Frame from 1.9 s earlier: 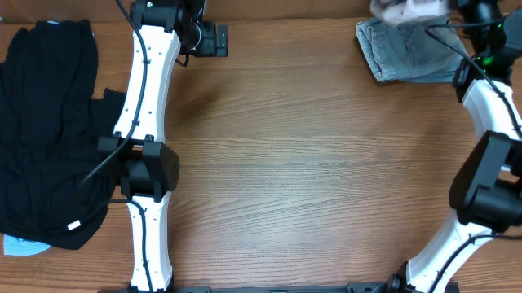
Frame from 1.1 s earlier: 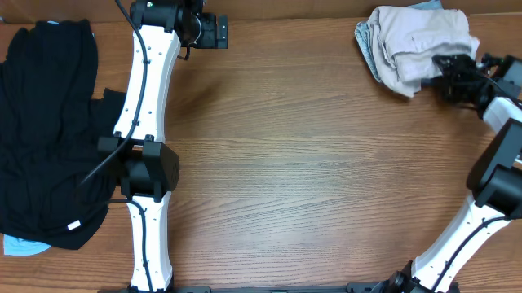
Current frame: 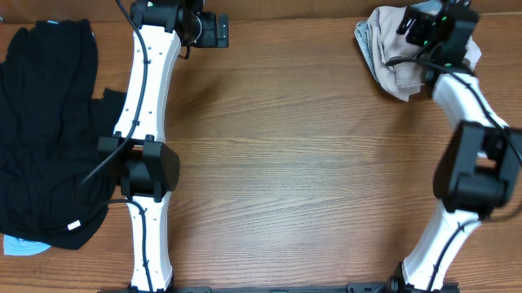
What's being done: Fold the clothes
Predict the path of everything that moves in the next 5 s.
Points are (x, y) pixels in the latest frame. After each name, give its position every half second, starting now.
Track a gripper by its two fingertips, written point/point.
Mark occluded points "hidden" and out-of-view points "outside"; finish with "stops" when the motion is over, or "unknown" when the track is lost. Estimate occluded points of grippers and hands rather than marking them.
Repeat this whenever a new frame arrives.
robot's right gripper: (407, 15)/(442, 26) (406, 31)/(438, 42) outside outside outside (449, 97)/(507, 104) (407, 142)/(456, 143) (384, 159)/(426, 159) (379, 165)/(419, 164) stops

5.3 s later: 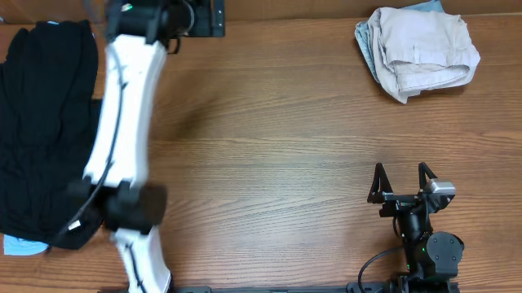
robot's left gripper: (174, 18)/(219, 17) (138, 102)/(181, 95) (148, 158)/(187, 153) (143, 168)/(183, 163) (141, 175)/(181, 171) (127, 183)/(168, 175) (119, 179)/(162, 171) stops

